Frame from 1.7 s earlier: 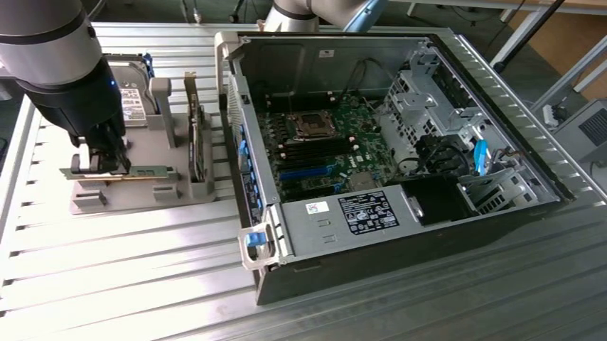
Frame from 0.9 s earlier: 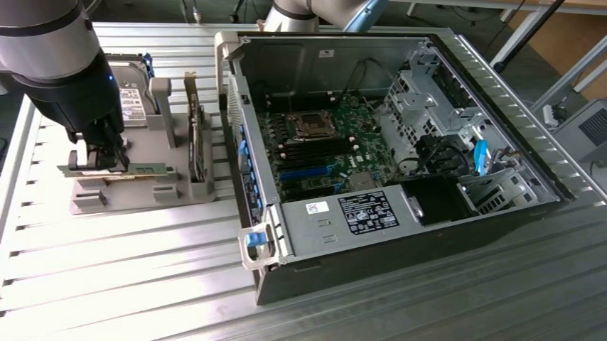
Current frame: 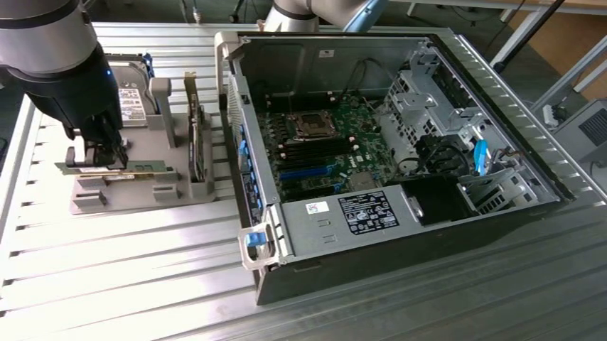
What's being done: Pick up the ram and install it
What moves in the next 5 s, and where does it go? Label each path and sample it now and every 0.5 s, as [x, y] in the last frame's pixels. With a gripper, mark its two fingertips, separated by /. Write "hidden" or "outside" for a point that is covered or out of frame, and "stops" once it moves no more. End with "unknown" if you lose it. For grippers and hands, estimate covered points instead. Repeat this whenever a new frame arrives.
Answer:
green RAM stick: [113, 168] [112, 167] [111, 165] [109, 163] [108, 162] [107, 160] [106, 158] [105, 156] [104, 155] stops
gripper: [119, 163]/[118, 164] [118, 162]/[118, 163] [117, 160]/[117, 161] [116, 159]/[116, 159] [115, 157]/[115, 158] [114, 154]/[114, 155] [114, 153]/[114, 154] [113, 152]/[113, 153] [112, 150]/[112, 151] [111, 148]/[111, 149] [110, 146]/[110, 147]

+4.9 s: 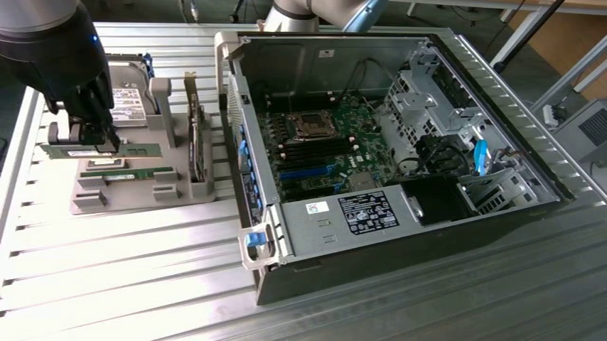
green RAM stick: [102, 151] [101, 149] [100, 147] [98, 143] [97, 141] [96, 140] [95, 138] [94, 136] [92, 133] [90, 130] [88, 127]
gripper: [110, 146]/[110, 147] [109, 144]/[109, 145] [108, 142]/[108, 143] [107, 139]/[106, 140] [105, 136]/[105, 137] [104, 134]/[104, 135] [104, 133]/[103, 134] [103, 131]/[103, 132] [102, 128]/[101, 129] [100, 125]/[100, 126] [98, 122]/[98, 123]

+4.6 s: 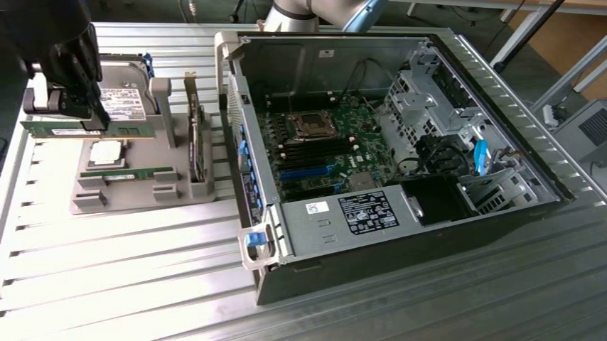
green RAM stick: [90, 130] [87, 126] [85, 122] [82, 118] [80, 113] [76, 107] [72, 100] [70, 98] [67, 92] [63, 84] [61, 82]
gripper: [100, 125]/[100, 126] [98, 121]/[98, 122] [96, 116]/[95, 117] [94, 112]/[94, 113] [92, 109]/[92, 110] [89, 102]/[88, 103] [85, 95]/[85, 96] [83, 91]/[83, 92] [79, 82]/[79, 83] [76, 77]/[76, 78] [75, 75]/[75, 75]

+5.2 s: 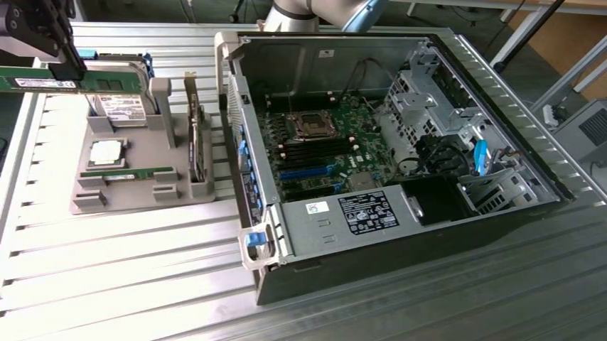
green RAM stick: [61, 81] [57, 77] [54, 71] [51, 65] [47, 60] [50, 57] [57, 56] [71, 55] [85, 54] [96, 54] [101, 54]
gripper: [75, 74]/[75, 75] [73, 70]/[73, 71] [70, 64]/[70, 65] [67, 58]/[67, 59] [65, 53]/[64, 54] [62, 48]/[62, 49] [76, 48]/[76, 49] [87, 47]/[87, 48] [100, 47]/[100, 48] [111, 47]/[111, 48] [117, 47]/[117, 48]

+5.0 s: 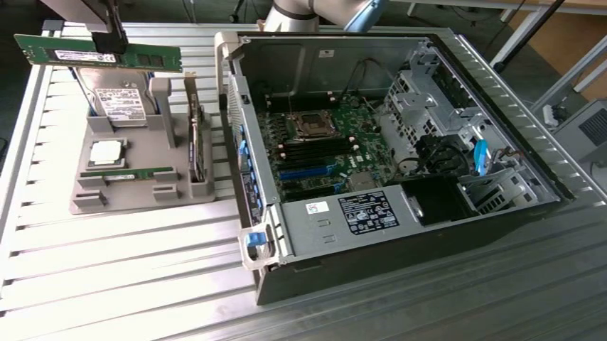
green RAM stick: [101, 54] [110, 54] [119, 54] [126, 54] [134, 53] [143, 53] [153, 53] [162, 53] [171, 52] [178, 52] [184, 52]
gripper: [117, 47]/[117, 48] [127, 47]/[127, 48] [135, 47]/[135, 48] [142, 47]/[142, 48] [148, 47]/[148, 48] [156, 47]/[156, 48] [167, 47]/[167, 48] [175, 47]/[175, 47] [183, 46]/[183, 47] [191, 46]/[191, 47] [198, 46]/[198, 47]

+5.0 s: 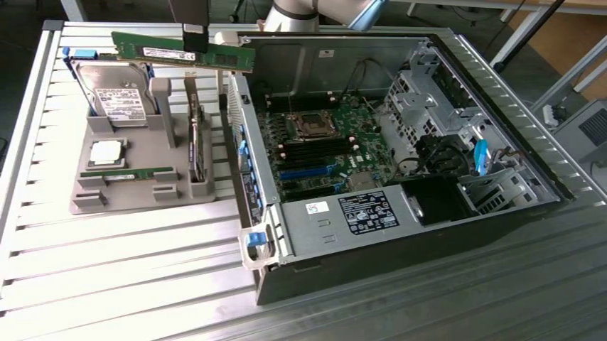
green RAM stick: [184, 52] [189, 52] [195, 53] [200, 53] [209, 53] [214, 54] [218, 54] [226, 55] [232, 55] [239, 56] [247, 58]
gripper: [198, 46]/[198, 47] [204, 47]/[204, 48] [209, 47]/[209, 48] [214, 47]/[214, 48] [220, 48]/[220, 49] [227, 48]/[227, 49] [232, 49]/[232, 50] [239, 49]/[239, 50] [245, 50]/[245, 51] [251, 51]/[251, 52] [259, 53]/[259, 54]

